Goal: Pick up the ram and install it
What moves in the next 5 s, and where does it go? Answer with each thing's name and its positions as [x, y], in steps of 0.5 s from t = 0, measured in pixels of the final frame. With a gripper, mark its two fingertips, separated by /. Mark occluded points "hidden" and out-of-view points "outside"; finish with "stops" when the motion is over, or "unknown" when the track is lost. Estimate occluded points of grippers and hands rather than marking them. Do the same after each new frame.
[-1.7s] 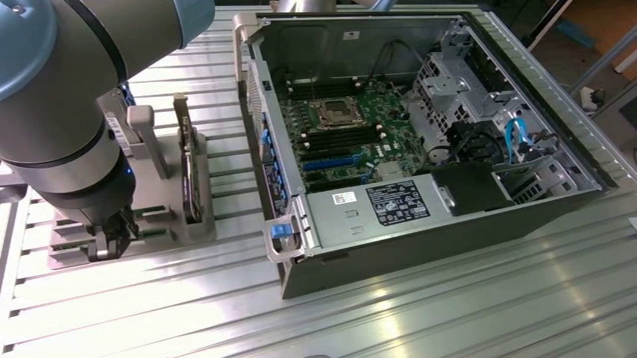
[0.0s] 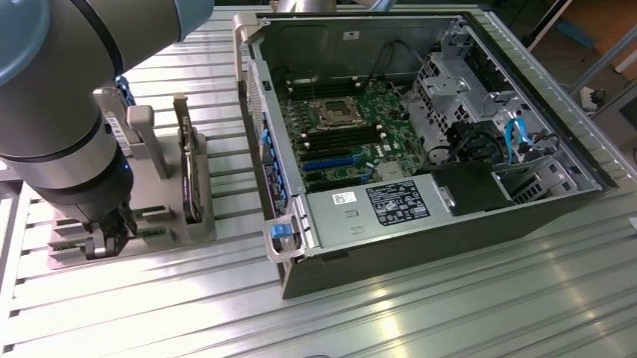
green RAM stick: [108, 240] [107, 239] [105, 237] [103, 236] [101, 234] [99, 232] [97, 230] [95, 229] [93, 227] [90, 224] [87, 220]
gripper: [126, 229]/[126, 231] [125, 228]/[125, 229] [124, 227]/[124, 228] [122, 225]/[122, 226] [121, 224]/[121, 225] [120, 222]/[120, 224] [119, 221]/[119, 222] [118, 219]/[118, 221] [118, 219]/[118, 220] [115, 215]/[115, 217] [111, 211]/[111, 213]

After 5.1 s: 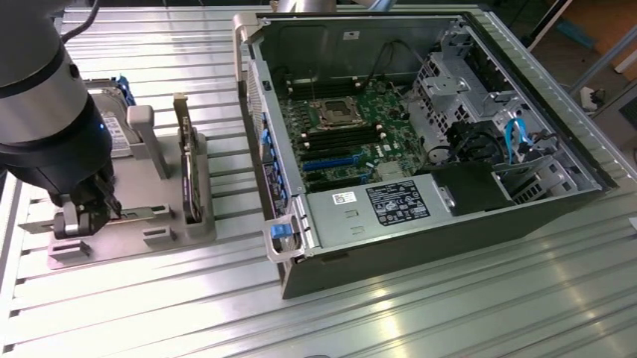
green RAM stick: [87, 220] [82, 215] [77, 210] [71, 204] [66, 198] [61, 192] [55, 186] [49, 179] [43, 172] [37, 166] [32, 162]
gripper: [111, 210]/[110, 212] [106, 205]/[106, 206] [102, 200]/[102, 201] [97, 194]/[97, 195] [92, 187]/[92, 189] [86, 181]/[86, 182] [81, 174]/[80, 176] [75, 167]/[74, 168] [69, 160]/[69, 162] [63, 153]/[63, 155] [57, 145]/[57, 147]

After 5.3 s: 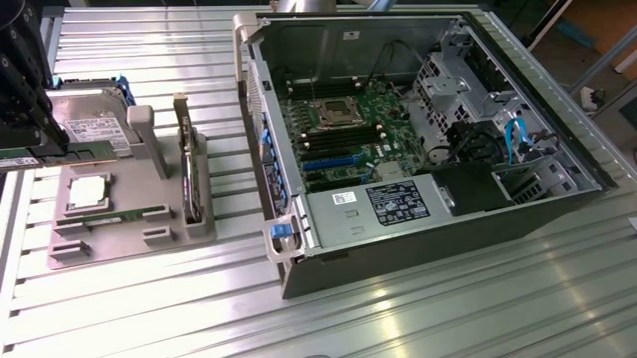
green RAM stick: [30, 159] [34, 158] [38, 158] [43, 157] [52, 155] [60, 155] [69, 154] [78, 152] [89, 151] [100, 150] [111, 148]
gripper: [57, 145]/[57, 147] [57, 145]/[57, 147] [64, 144]/[64, 146] [73, 143]/[73, 145] [82, 142]/[82, 144] [92, 141]/[92, 143] [103, 140]/[103, 142] [113, 139]/[113, 140] [123, 137]/[123, 139] [135, 136]/[135, 138] [144, 135]/[144, 137]

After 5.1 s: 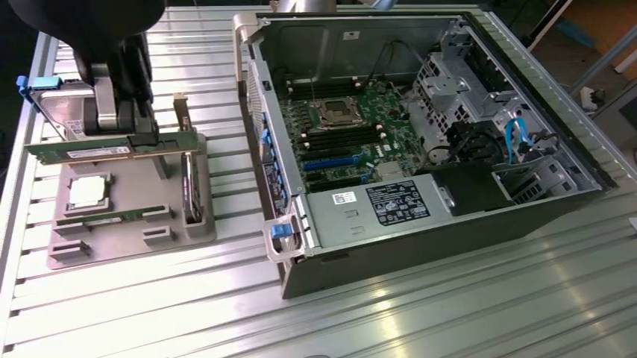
green RAM stick: [113, 148] [164, 142] [220, 135] [249, 131] [258, 131] [267, 130] [280, 128] [292, 127] [301, 126] [310, 125] [319, 124]
gripper: [146, 135]/[146, 137] [177, 131]/[177, 133] [252, 123]/[253, 124] [273, 120]/[274, 122] [284, 119]/[284, 121] [293, 118]/[294, 120] [302, 117]/[302, 119] [314, 116]/[314, 117] [323, 115]/[323, 116] [333, 114]/[333, 115] [341, 113]/[341, 114]

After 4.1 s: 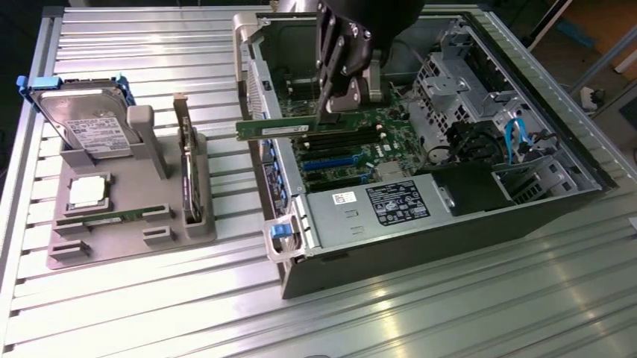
green RAM stick: [303, 125] [312, 124] [321, 124] [330, 123] [339, 121] [347, 121] [355, 120] [363, 118] [372, 117] [380, 117] [389, 116]
gripper: [325, 115]/[325, 116] [334, 114]/[335, 115] [342, 113]/[343, 114] [351, 112]/[352, 113] [360, 111]/[361, 112] [368, 110]/[368, 111] [378, 109]/[379, 110] [386, 108]/[387, 109] [395, 107]/[396, 108] [405, 106]/[406, 107] [413, 105]/[413, 106]

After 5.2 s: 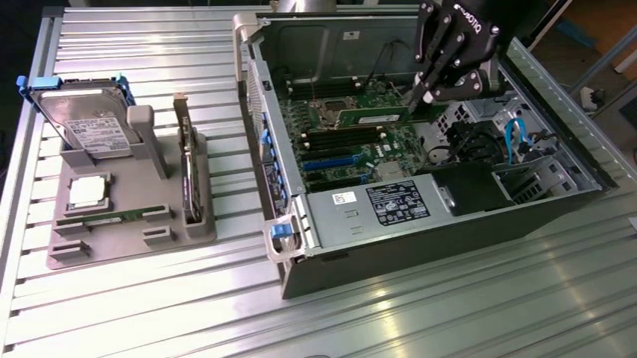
green RAM stick: [392, 115] [393, 115] [395, 115] [396, 114] [396, 114] [396, 114] [395, 111] [393, 109] [391, 105] [389, 102] [388, 98]
gripper: [415, 104]/[416, 106] [417, 104]/[417, 105] [419, 104]/[419, 105] [421, 104]/[421, 105] [421, 104]/[421, 105] [420, 103]/[421, 104] [419, 100]/[419, 102] [417, 98]/[418, 99] [415, 95]/[416, 96] [413, 91]/[413, 92] [411, 88]/[411, 89]

